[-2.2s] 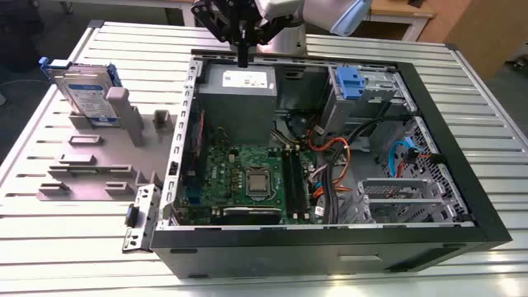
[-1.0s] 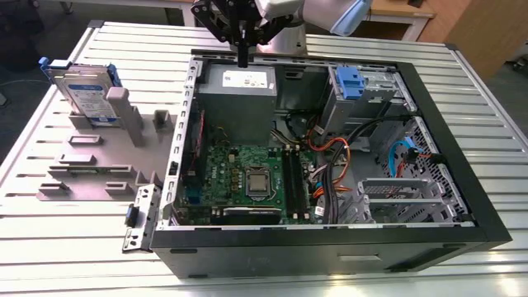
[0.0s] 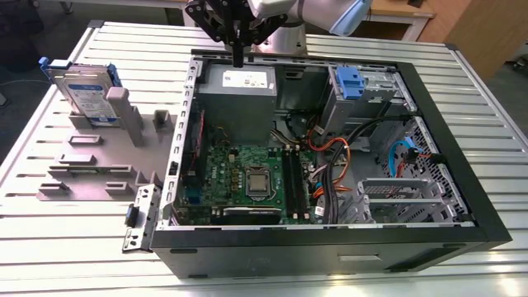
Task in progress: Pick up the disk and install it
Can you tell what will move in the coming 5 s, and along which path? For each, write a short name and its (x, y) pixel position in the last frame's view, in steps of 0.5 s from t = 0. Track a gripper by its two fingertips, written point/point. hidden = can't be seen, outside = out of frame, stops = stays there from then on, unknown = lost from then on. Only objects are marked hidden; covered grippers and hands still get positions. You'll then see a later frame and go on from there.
gripper: (239, 65)/(239, 65) (239, 65)/(239, 65) (238, 65)/(238, 65) (236, 67)/(235, 67) (235, 67)/(234, 67) (234, 67)/(234, 67) (228, 68)/(228, 68) (226, 68)/(226, 68) (224, 68)/(223, 68) stops

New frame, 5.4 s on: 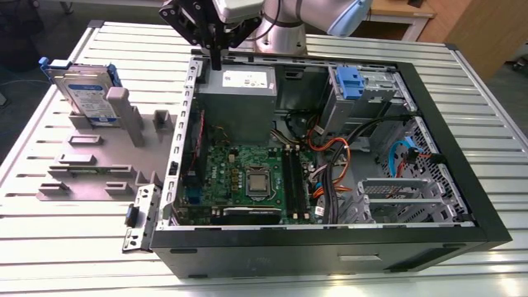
gripper: (219, 68)/(218, 68) (218, 68)/(217, 68) (216, 68)/(216, 68) (215, 68)/(215, 68) (215, 68)/(214, 68) (213, 68)/(213, 68) (213, 68)/(212, 68) (212, 68)/(211, 68) (210, 68)/(210, 68) stops

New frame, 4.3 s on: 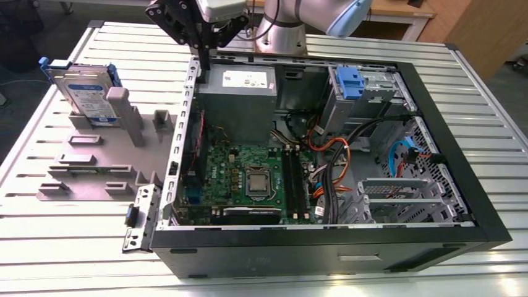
gripper: (208, 68)/(208, 68) (207, 68)/(207, 68) (206, 68)/(205, 68) (205, 67)/(204, 67) (203, 67)/(202, 67) (200, 67)/(200, 67) (198, 67)/(197, 67) (197, 67)/(197, 67) (192, 68)/(191, 68) stops

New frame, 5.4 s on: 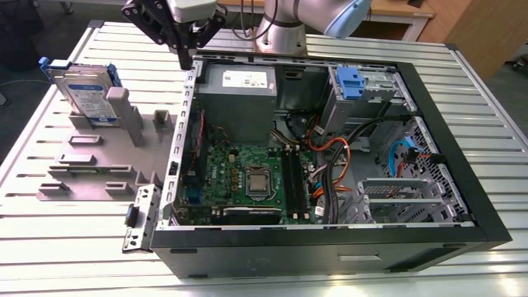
gripper: (189, 68)/(189, 68) (188, 68)/(187, 68) (184, 67)/(184, 67) (175, 64)/(175, 64) (166, 62)/(166, 62) (159, 62)/(158, 62) (154, 62)/(154, 62) (152, 62)/(152, 62) stops

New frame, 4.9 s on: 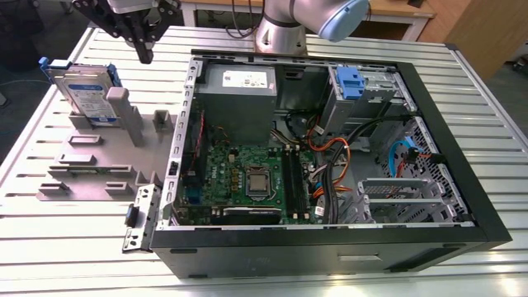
gripper: (150, 62)/(149, 62) (148, 62)/(148, 62) (147, 62)/(147, 62) (146, 62)/(146, 62) (144, 62)/(144, 62) (144, 62)/(143, 62) (143, 62)/(143, 62) (142, 62)/(142, 62) (138, 61)/(138, 61) (133, 61)/(132, 61) (128, 60)/(127, 60)

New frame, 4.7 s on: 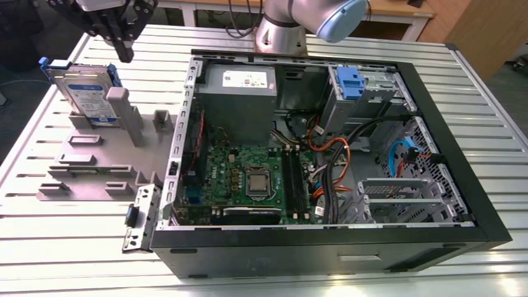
gripper: (131, 61)/(130, 61) (126, 60)/(126, 60) (126, 60)/(125, 60) (123, 59)/(123, 59) (120, 57)/(120, 57) (119, 55)/(119, 55) (119, 55)/(118, 55) (118, 55)/(118, 55) (116, 55)/(116, 55) (114, 55)/(113, 55) (108, 54)/(108, 54)

